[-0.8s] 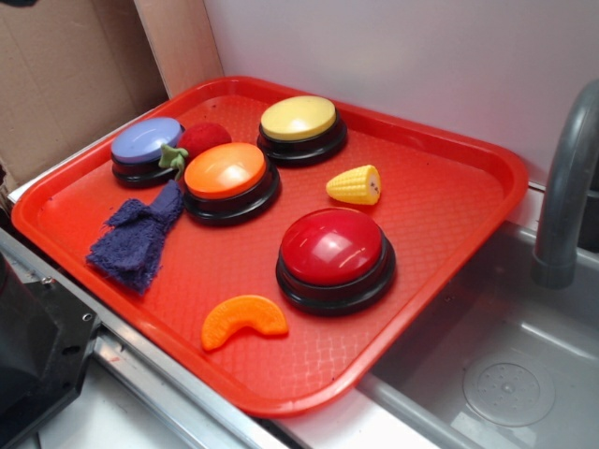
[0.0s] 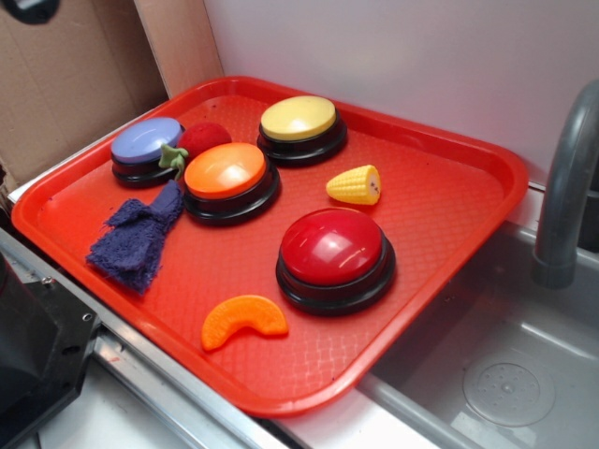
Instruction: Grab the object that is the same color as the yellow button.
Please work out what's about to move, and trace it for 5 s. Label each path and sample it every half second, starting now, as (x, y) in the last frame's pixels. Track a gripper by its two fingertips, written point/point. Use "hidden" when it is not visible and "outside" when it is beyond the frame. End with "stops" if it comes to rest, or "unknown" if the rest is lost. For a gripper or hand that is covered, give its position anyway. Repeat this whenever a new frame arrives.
yellow toy corn: (356, 185) (356, 185) (356, 185) (356, 185) (356, 185) (354, 188) (354, 191) (353, 192) (329, 182) (229, 139) (128, 95)
robot's right gripper: outside/(52, 14) (125, 8)/(144, 36) (221, 39)/(237, 72) (295, 106)/(302, 140) (341, 146)/(347, 178) (363, 167)/(368, 202) (374, 178)/(380, 213) (371, 185)/(380, 213) (341, 172)/(359, 196) (266, 107)/(294, 126) (134, 78)/(162, 93)

